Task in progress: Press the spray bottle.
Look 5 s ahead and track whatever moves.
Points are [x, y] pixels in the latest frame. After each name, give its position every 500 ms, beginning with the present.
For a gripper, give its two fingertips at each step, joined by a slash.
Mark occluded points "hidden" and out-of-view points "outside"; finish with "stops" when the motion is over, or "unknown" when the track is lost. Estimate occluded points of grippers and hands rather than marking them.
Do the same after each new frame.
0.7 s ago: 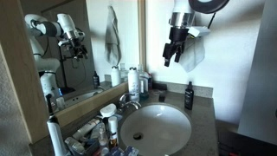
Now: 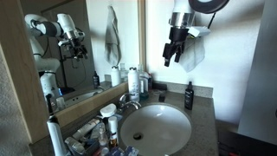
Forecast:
gripper: [175, 62]/[167, 66] [180, 63]/[171, 67] [190, 65]/[182, 69] [194, 68]/[186, 72] [199, 70]/[191, 74] [198, 74]/[194, 76] [195, 78]/[195, 78] [192, 81]/[192, 81] [192, 81]/[192, 81] stops

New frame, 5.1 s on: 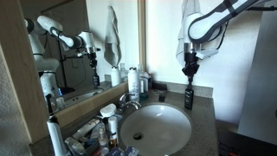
gripper: [190, 81]/[190, 81] [190, 82]/[190, 82] [188, 82]/[188, 82] [188, 82]/[188, 82] [189, 83]/[189, 83] [189, 82]/[189, 82] [189, 82]/[189, 82] [189, 80]/[189, 80] [187, 74]/[187, 74] [186, 69]/[185, 69] [190, 67]/[184, 69]

